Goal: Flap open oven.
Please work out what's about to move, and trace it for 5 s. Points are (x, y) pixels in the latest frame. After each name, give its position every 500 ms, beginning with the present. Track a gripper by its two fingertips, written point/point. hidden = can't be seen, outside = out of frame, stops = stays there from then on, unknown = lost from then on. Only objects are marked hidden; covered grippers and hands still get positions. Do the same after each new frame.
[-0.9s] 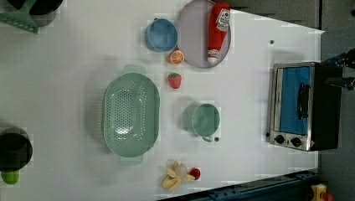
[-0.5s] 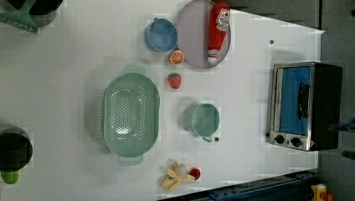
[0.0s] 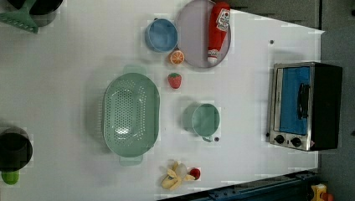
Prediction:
blue oven door with black handle: (293, 100) (293, 100) (293, 100) (293, 100) (293, 100) (293, 100) (292, 100) (287, 100) (277, 99) (267, 98) (265, 98)
black robot gripper: outside (327, 129)/(331, 132) (323, 112)/(328, 114) (317, 107)/(321, 109) (305, 109)/(310, 110) (301, 106)/(307, 107) (298, 104)/(304, 104) (284, 101)/(290, 101) (268, 102)/(273, 102) (251, 103)/(256, 103) (272, 95)/(278, 96)

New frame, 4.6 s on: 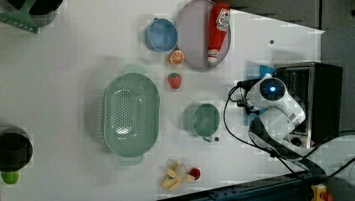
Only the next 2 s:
black robot gripper: (246, 103)/(252, 103) (282, 92)/(288, 93) (319, 80)/(324, 82) outside (333, 92)/(335, 98)

